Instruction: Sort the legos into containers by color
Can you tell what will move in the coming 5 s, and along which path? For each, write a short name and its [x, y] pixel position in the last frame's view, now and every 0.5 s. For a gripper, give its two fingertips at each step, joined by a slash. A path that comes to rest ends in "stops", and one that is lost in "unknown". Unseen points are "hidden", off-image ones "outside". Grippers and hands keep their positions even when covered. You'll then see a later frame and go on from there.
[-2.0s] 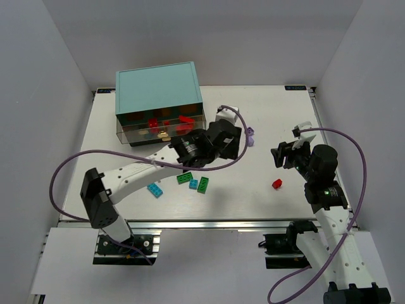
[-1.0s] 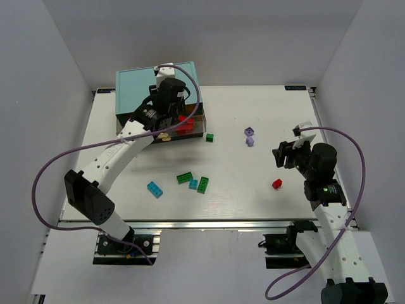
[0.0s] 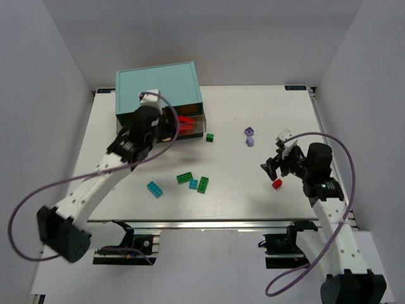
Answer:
small red brick: [277, 184] [277, 184] [277, 184] hidden hidden [220, 112] hidden [190, 120] stops
robot's left gripper: [157, 125]/[176, 123] [163, 129]/[182, 134] [160, 126]/[180, 132] [159, 126]/[179, 132] [153, 126]/[174, 132] [145, 126]/[167, 131] [144, 126]/[166, 131] [150, 126]/[170, 132] [167, 131]/[179, 137] [171, 137]/[173, 138] [168, 136]/[168, 136]
robot's right gripper: [261, 164]/[276, 151] [267, 178]/[281, 165] [270, 188]/[283, 177] [273, 186]/[278, 182] [255, 140]/[260, 134] [196, 111]/[200, 104] [180, 118]/[186, 106] [199, 115]/[202, 111] [246, 157]/[246, 157] [250, 155]/[250, 155] [257, 150]/[257, 150]

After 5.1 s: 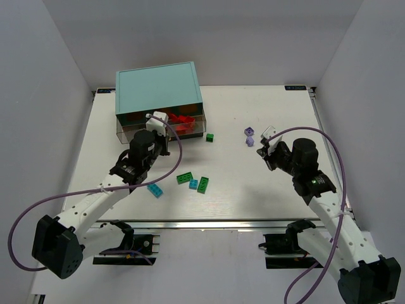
wide clear drawer: [161, 123] [161, 122] [160, 119] [160, 112] stops
robot's left gripper: [168, 136]/[168, 136] [167, 137]/[167, 137] [163, 133]/[163, 133] [161, 122]/[161, 122] [161, 122]/[161, 122] [150, 130]/[164, 128] [151, 155]/[157, 151] [148, 151]/[153, 142] [145, 142]/[149, 135] [144, 135]/[147, 129] [144, 135]/[147, 129]

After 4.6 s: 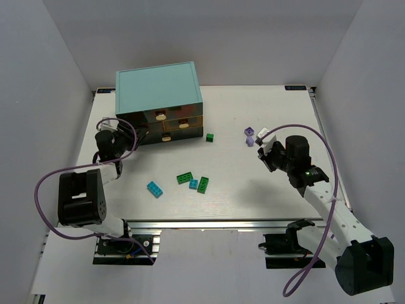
small clear drawer: [143, 128] [143, 128] [143, 128] [143, 130] [144, 137] stops
robot's left gripper: [144, 134]/[147, 129] [143, 135]/[147, 128] [144, 133]/[146, 128] [144, 135]/[147, 130] [145, 148]/[148, 143] [145, 161]/[151, 149] [134, 166]/[143, 153] [135, 179]/[143, 167] [144, 185]/[153, 175] [148, 196]/[160, 187] [150, 192]/[159, 185]
robot's right gripper: [259, 156]/[260, 155] [259, 156]/[260, 155] [259, 156]/[260, 155] [259, 156]/[260, 155] [259, 156]/[260, 155] [256, 158]/[261, 153] [255, 159]/[261, 153] [255, 161]/[260, 155] stops

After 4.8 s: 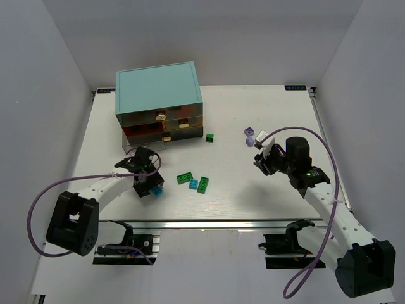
long blue brick: [154, 189] [155, 168] [156, 146] hidden [155, 137] stops
robot's left gripper: [149, 193]/[161, 185] [153, 188]/[160, 183] [153, 151]/[160, 147] [145, 129]/[152, 124] [134, 127]/[148, 115] [147, 134]/[161, 134] [136, 133]/[154, 134] [114, 132]/[133, 130] stops
robot's right gripper: [254, 162]/[259, 156] [254, 162]/[259, 156] [254, 163]/[259, 157] [254, 163]/[259, 157] [251, 166]/[257, 158] [236, 186]/[236, 170] [211, 185]/[205, 174] [196, 182]/[191, 177] [197, 181]/[189, 175] [195, 185]/[188, 179] [196, 190]/[184, 181]

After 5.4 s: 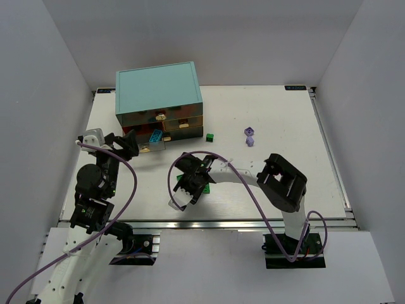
small clear drawer: [144, 141] [144, 141] [144, 141] [144, 141] [144, 141] [144, 141] [144, 141] [144, 141] [144, 140] [144, 139] [143, 131]
robot's left gripper: [114, 132]/[133, 130] [113, 132]/[133, 129] [109, 134]/[128, 130] [95, 140]/[114, 133] [88, 144]/[106, 135] [83, 147]/[101, 137] [102, 138]/[102, 138] [148, 138]/[148, 138] [155, 148]/[155, 148] [155, 150]/[155, 150] [151, 137]/[151, 137]
robot's right gripper: [193, 190]/[184, 184] [193, 189]/[184, 183] [193, 189]/[186, 185] [168, 166]/[164, 159] [144, 133]/[142, 125] [149, 132]/[147, 118] [157, 123]/[157, 123] [219, 138]/[219, 138] [238, 158]/[238, 158] stops

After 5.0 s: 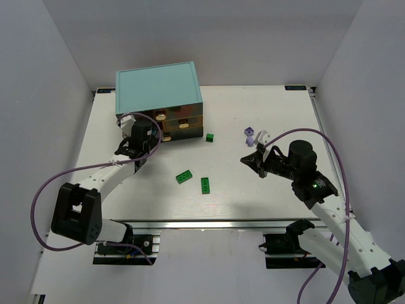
small clear drawer: [183, 123] [183, 123] [183, 123] [183, 123] [183, 123] [183, 123] [183, 122] [182, 120] [182, 122] [183, 130] [184, 131]
robot's left gripper: [151, 137]/[151, 137] [150, 130]/[150, 130] [150, 129]/[150, 129] [148, 135]/[161, 130] [176, 146]/[184, 146] [178, 138]/[188, 134] [180, 130]/[190, 125] [180, 125]/[186, 120] [182, 127]/[187, 122] [183, 143]/[188, 139] [177, 148]/[188, 141]
robot's right gripper: [241, 159]/[241, 159] [240, 159]/[240, 159] [238, 161]/[238, 161] [232, 172]/[236, 163] [238, 162]/[238, 162] [241, 157]/[241, 157] [242, 157]/[242, 157] [243, 157]/[243, 157] [243, 157]/[243, 157] [242, 157]/[243, 157] [238, 165]/[244, 154]

